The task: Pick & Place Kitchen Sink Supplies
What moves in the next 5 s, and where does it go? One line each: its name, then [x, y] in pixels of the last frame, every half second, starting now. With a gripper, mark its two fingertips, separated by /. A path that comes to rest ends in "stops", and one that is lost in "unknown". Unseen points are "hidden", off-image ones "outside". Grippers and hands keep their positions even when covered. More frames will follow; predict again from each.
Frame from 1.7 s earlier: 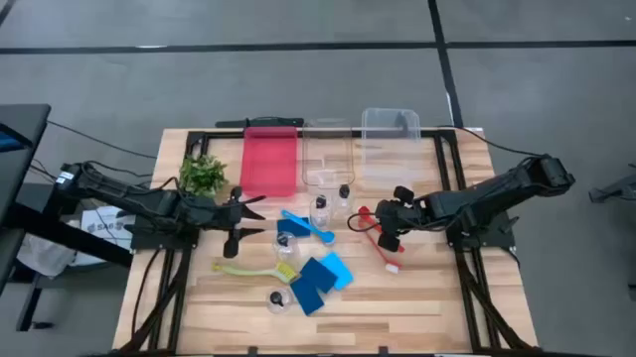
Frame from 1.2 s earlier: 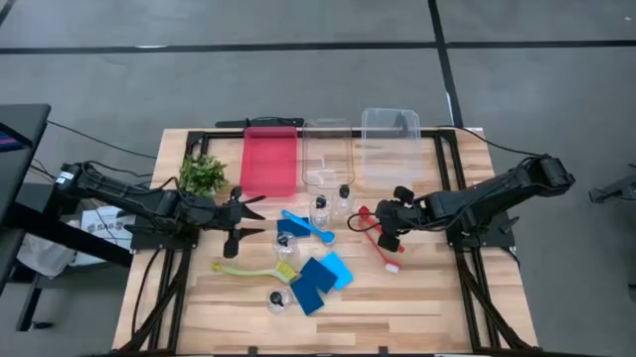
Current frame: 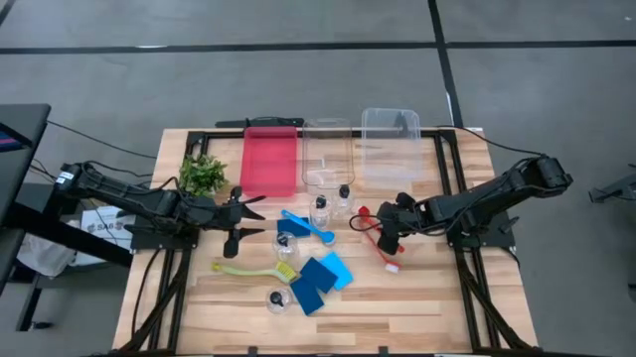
red round-headed dish brush: [381, 229] [381, 228] [385, 229] [390, 228] [389, 226] [386, 214] [385, 169] [387, 141] [391, 137] [393, 147] [396, 159]
robot's right gripper: [377, 230]/[381, 219] [379, 234]/[383, 224] [381, 232]/[381, 230] [387, 231]/[388, 228] [386, 234]/[387, 231] [379, 219]/[379, 215] [380, 161]/[383, 158] [382, 137]/[385, 134] [383, 142]/[387, 139] [382, 145]/[389, 140] [378, 150]/[386, 142]

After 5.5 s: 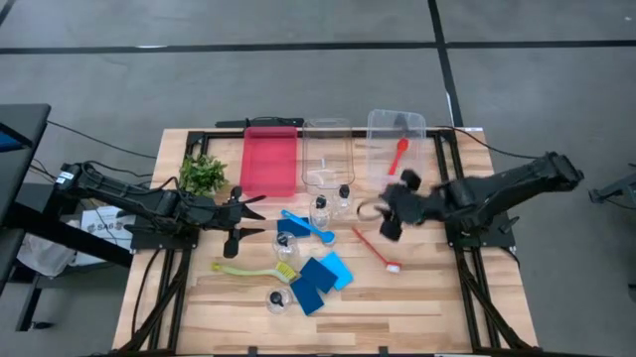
slim red dish brush: [378, 252] [378, 252] [378, 252] [380, 253] [385, 254] [388, 250] [388, 231] [388, 183] [393, 145] [380, 155] [373, 164]
robot's right gripper: [373, 209]/[377, 199] [370, 249]/[374, 234] [371, 256]/[375, 241] [372, 256]/[374, 248] [382, 257]/[382, 255] [391, 254]/[391, 253] [381, 231]/[381, 230] [381, 180]/[382, 178] [388, 141]/[390, 139] stops

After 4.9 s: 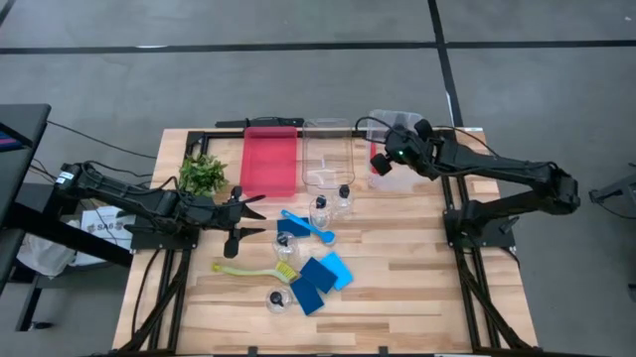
green and white scrub brush: [256, 272] [256, 272] [256, 272] [256, 272] [256, 272] [256, 272] [256, 272] [256, 272] [256, 272] [256, 275] [254, 285]
robot's left gripper: [266, 219]/[266, 229] [266, 219]/[266, 229] [266, 219]/[266, 229] [267, 218]/[266, 229] [267, 218]/[266, 229] [267, 219]/[266, 229] [266, 219]/[265, 230] [261, 237]/[259, 247] [248, 255]/[246, 264] [249, 264]/[247, 273] [249, 269]/[246, 280]
robot's right gripper: [385, 138]/[387, 136] [390, 148]/[391, 146] [389, 219]/[390, 217] [390, 248]/[390, 247] [377, 255]/[377, 255] [381, 231]/[381, 231] stops

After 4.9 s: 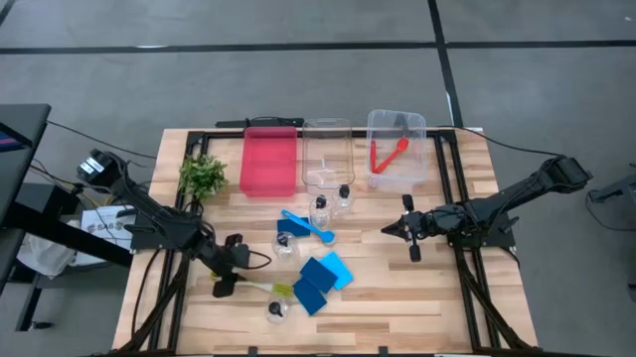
green and white scrub brush: [254, 285] [254, 285] [255, 284] [254, 279] [247, 276] [248, 271] [243, 240] [233, 217] [239, 213] [267, 210] [319, 206]
robot's left gripper: [248, 268]/[246, 280] [248, 271]/[245, 283] [250, 271]/[248, 284] [248, 273]/[247, 278] [243, 275]/[242, 278] [247, 269]/[246, 272] [256, 234]/[256, 238] [261, 207]/[261, 211] [265, 204]/[266, 208] [293, 202]/[293, 206] [340, 204]/[340, 208]
robot's right gripper: [381, 232]/[381, 232] [381, 232]/[381, 232] [381, 232]/[381, 232] [381, 232]/[381, 232] [381, 232]/[381, 232] [381, 232]/[381, 232] [380, 227]/[380, 227] [382, 219]/[382, 219] [382, 217]/[382, 217] [383, 214]/[383, 213] [384, 211]/[384, 210]

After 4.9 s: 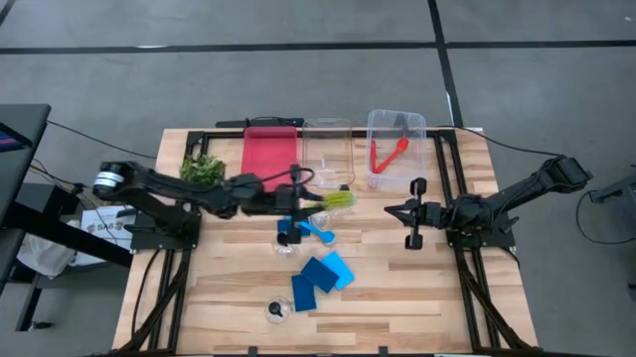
green and white scrub brush: [316, 205] [331, 209] [335, 211] [318, 210] [315, 210] [316, 209] [318, 208] [344, 188] [385, 154] [392, 140] [392, 136]
robot's left gripper: [334, 203]/[334, 207] [346, 209]/[346, 213] [347, 210]/[347, 215] [347, 211]/[347, 215] [347, 211]/[347, 215] [347, 210]/[347, 214] [346, 206]/[345, 214] [321, 193]/[320, 210] [279, 186]/[279, 200] [266, 179]/[268, 191] [265, 179]/[268, 190]
robot's right gripper: [385, 210]/[385, 210] [376, 218]/[376, 208] [354, 233]/[354, 213] [340, 228]/[341, 210] [340, 218]/[342, 202] [328, 214]/[329, 203] [329, 212]/[329, 208] [347, 190]/[347, 187] [376, 139]/[378, 137] [380, 126]/[382, 125] [380, 135]/[384, 132]

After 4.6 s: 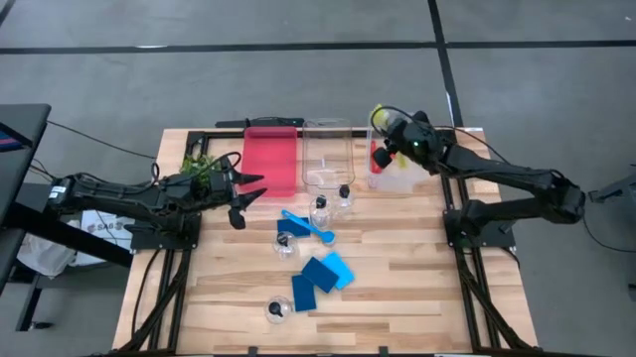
robot's left gripper: [265, 178]/[268, 189] [265, 179]/[268, 190] [267, 180]/[270, 191] [268, 181]/[271, 192] [269, 185]/[271, 196] [268, 192]/[269, 203] stops
robot's right gripper: [379, 128]/[381, 127] [380, 136]/[385, 131] [382, 134]/[392, 126] [385, 135]/[390, 130] [369, 198]/[370, 194] [356, 234]/[356, 230] [342, 237]/[344, 225] [332, 242]/[334, 228] [328, 246]/[329, 231] stops

